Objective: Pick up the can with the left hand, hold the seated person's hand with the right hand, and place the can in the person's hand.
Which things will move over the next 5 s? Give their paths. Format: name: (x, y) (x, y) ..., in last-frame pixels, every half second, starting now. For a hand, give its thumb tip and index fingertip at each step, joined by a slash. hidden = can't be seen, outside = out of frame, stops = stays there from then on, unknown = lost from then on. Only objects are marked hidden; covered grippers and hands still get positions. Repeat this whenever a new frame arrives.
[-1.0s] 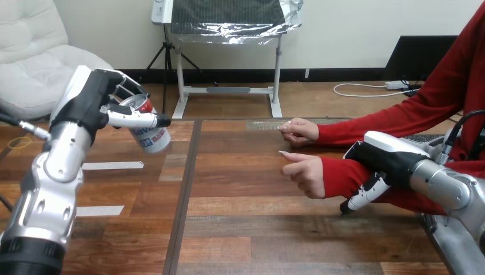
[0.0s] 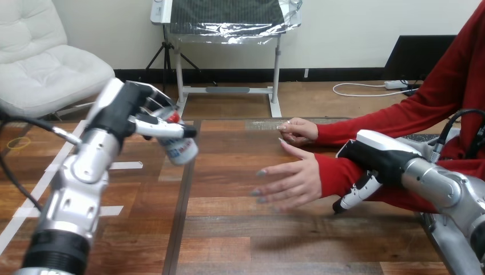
red and white Bavaria can: (175, 135) (193, 139) (211, 143) (227, 146) (233, 148) (236, 151) (236, 155) (236, 159) stops
left robot hand: (196, 132)/(177, 107) (213, 136)/(196, 111) (231, 140)/(215, 115) (246, 143)/(231, 119) (251, 144)/(237, 120) (255, 146)/(240, 123) (255, 150)/(241, 128) (256, 154)/(241, 132) (257, 154)/(243, 133) (259, 153)/(245, 132) (260, 152)/(246, 131)
right robot hand: (335, 210)/(338, 158) (327, 207)/(330, 155) (319, 204)/(322, 153) (311, 201)/(315, 150) (306, 200)/(309, 150) (301, 200)/(305, 150) (297, 201)/(302, 152) stops
human hand on the left: (281, 141)/(259, 173) (274, 141)/(251, 174) (266, 140)/(243, 175) (259, 141)/(237, 176) (255, 144)/(233, 176) (251, 148)/(230, 176) (247, 152)/(228, 178) (244, 156)/(227, 180) (246, 156)/(229, 181) (247, 157)/(231, 180) (248, 156)/(232, 179)

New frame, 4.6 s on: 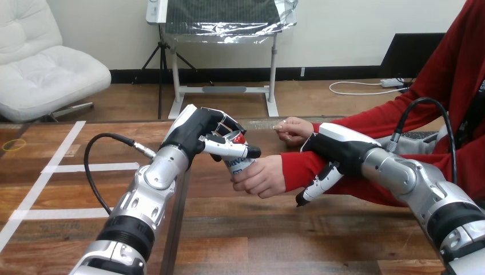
red and white Bavaria can: (239, 159) (240, 158) (240, 157) (240, 157) (240, 158) (237, 148) (235, 144) (234, 139) (239, 145) (243, 151) (248, 157)
left robot hand: (260, 153)/(246, 131) (261, 152)/(247, 130) (261, 151)/(248, 129) (263, 146)/(250, 126) (267, 125)/(246, 106) (246, 59)/(220, 44) (230, 43)/(209, 31) (214, 45)/(205, 35) (207, 52)/(203, 43) (200, 60)/(201, 51) (192, 67)/(199, 58)
right robot hand: (297, 203)/(302, 154) (298, 202)/(303, 154) (298, 202)/(304, 154) (299, 201)/(304, 153) (298, 201)/(304, 152) (291, 190)/(301, 145) (286, 185)/(296, 141) (278, 180)/(290, 136) (274, 159)/(280, 123) (270, 138)/(271, 111) (266, 116)/(261, 98)
human hand on the left: (248, 157)/(231, 180) (248, 156)/(233, 179) (249, 156)/(234, 177) (249, 155)/(234, 176) (249, 155)/(234, 177) (248, 148)/(231, 168) (245, 145)/(228, 165) (245, 141)/(227, 158) (249, 146)/(232, 164) (254, 151)/(237, 171) (258, 156)/(242, 177)

